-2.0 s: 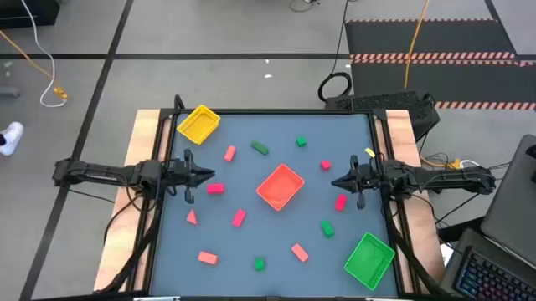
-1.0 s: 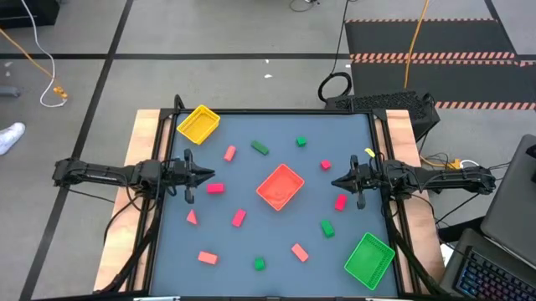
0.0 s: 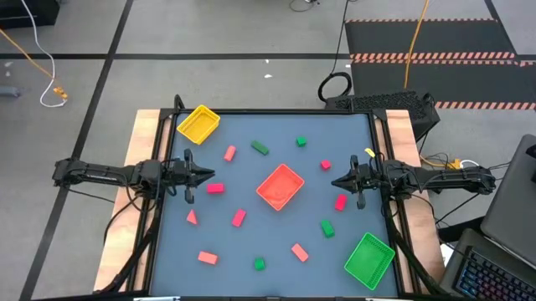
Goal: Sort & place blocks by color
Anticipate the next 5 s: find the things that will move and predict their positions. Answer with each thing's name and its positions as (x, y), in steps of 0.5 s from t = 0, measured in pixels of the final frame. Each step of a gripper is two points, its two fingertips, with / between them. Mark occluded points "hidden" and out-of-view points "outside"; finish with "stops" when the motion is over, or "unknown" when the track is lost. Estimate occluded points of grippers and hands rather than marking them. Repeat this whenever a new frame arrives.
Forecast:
robot's left gripper: (215, 173)/(215, 175) (215, 171)/(215, 173) (211, 159)/(211, 162) (217, 138)/(221, 142) (222, 137)/(233, 145) (221, 147)/(233, 155) (225, 147)/(236, 156) (225, 148)/(236, 156) (225, 147)/(236, 156) (227, 148)/(234, 154) (233, 141)/(233, 141)
robot's right gripper: (332, 184)/(332, 184) (336, 177)/(336, 177) (339, 171)/(339, 171) (342, 151)/(342, 150) (351, 145)/(354, 138) stops

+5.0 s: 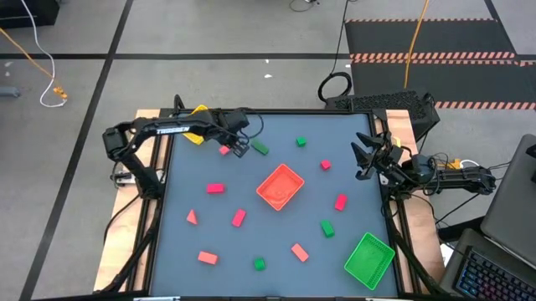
salmon pink cylinder block: (226, 148) hidden hidden hidden hidden hidden hidden (240, 136) (240, 137) (239, 137) (234, 134)
robot's left gripper: (233, 141)/(233, 141) (224, 142)/(227, 146) (213, 140)/(223, 150) (217, 142)/(223, 149) (219, 138)/(226, 143) (223, 133)/(235, 139) (229, 127)/(244, 131) (233, 131)/(247, 135) (237, 132)/(247, 136) (239, 133)/(244, 135) (236, 131)/(241, 134)

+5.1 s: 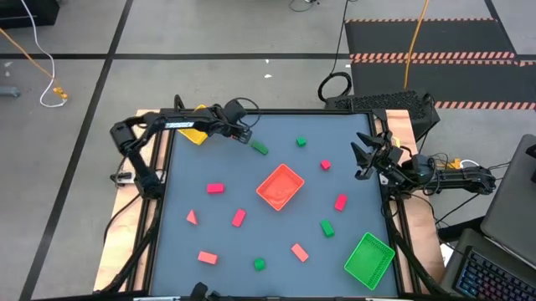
salmon pink cylinder block: (234, 134) hidden hidden (197, 127) hidden hidden hidden hidden hidden hidden hidden
robot's left gripper: (234, 128)/(239, 131) (202, 119)/(208, 122) (194, 113)/(201, 116) (191, 111)/(203, 117) (239, 124)/(245, 135) (254, 136)/(255, 145) (259, 141)/(259, 151) (256, 143)/(255, 152) (258, 142)/(258, 151) (255, 143)/(255, 145) (261, 141)/(262, 143)

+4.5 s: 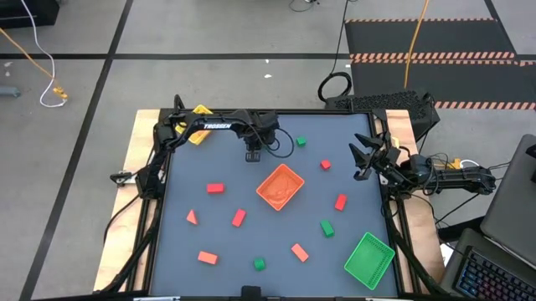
robot's left gripper: (255, 143)/(255, 145) (261, 141)/(262, 143) (276, 160)/(276, 162) (281, 171)/(282, 173) (279, 166)/(286, 178) (289, 131)/(296, 147) (273, 121)/(278, 133) (252, 113)/(255, 125) (242, 121)/(243, 136) stops
robot's right gripper: (349, 145)/(354, 137) (349, 145)/(354, 137) (349, 145)/(354, 137) (349, 146)/(354, 137) (354, 143)/(359, 134) (341, 145)/(346, 137) (318, 148)/(323, 141) (297, 134)/(304, 127) (294, 139)/(302, 134) (293, 141)/(301, 135) (290, 141)/(297, 135)

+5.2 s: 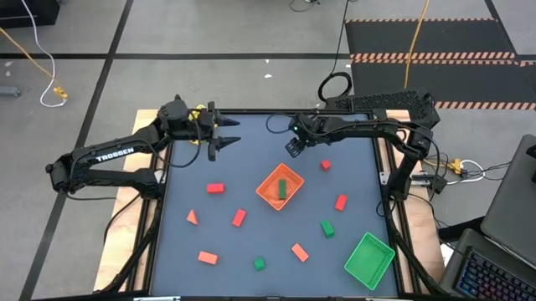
green cube: hidden (301, 141) hidden hidden hidden (287, 158) (280, 178) (270, 189) stops
robot's right gripper: (293, 141)/(302, 134) (295, 142)/(308, 134) (294, 140)/(307, 134) (296, 140)/(304, 136) (293, 141)/(298, 138) (280, 165)/(284, 159) (278, 177)/(282, 170) (282, 177)/(288, 168) (308, 168)/(316, 160) (325, 167)/(334, 159) (321, 168)/(330, 161)

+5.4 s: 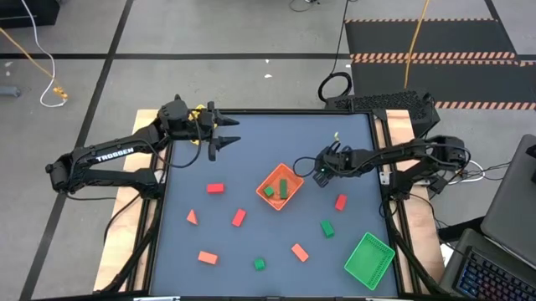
red cube: hidden (326, 190) (339, 209) (356, 233) (367, 247) stops
robot's right gripper: (322, 165)/(326, 162) (322, 187)/(325, 183) (344, 230)/(346, 226) (372, 252)/(376, 248) (372, 253)/(381, 246) (347, 236)/(351, 227) (335, 209)/(343, 201) (330, 208)/(338, 200) (332, 210)/(330, 198) (339, 206)/(335, 195) (342, 206)/(336, 196)

